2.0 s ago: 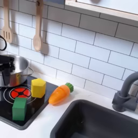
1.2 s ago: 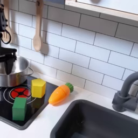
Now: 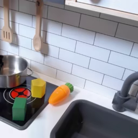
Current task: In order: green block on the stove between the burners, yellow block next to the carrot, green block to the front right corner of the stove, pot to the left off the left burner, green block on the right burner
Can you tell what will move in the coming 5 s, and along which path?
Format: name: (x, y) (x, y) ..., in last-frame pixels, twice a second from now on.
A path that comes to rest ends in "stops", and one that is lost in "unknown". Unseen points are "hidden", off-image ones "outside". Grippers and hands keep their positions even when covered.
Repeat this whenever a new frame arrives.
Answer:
silver metal pot: (9, 71) (8, 73) (7, 75) (7, 78) (7, 78) (2, 77) (1, 75) (1, 74) (0, 70) (0, 67) (0, 67)

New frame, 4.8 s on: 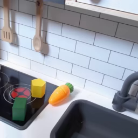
gripper: outside outside outside outside outside outside (17, 82) (27, 95) (21, 101) (16, 101) (14, 101)

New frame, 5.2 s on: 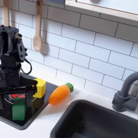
green block: (19, 109) (19, 109) (19, 109) (19, 108) (14, 103) (11, 98) (11, 95) (9, 94) (8, 94) hidden hidden
gripper: (15, 101) (18, 105) (19, 110) (18, 109) (11, 103) (10, 98) (9, 95) (6, 95) (4, 90) (7, 83) (9, 97)

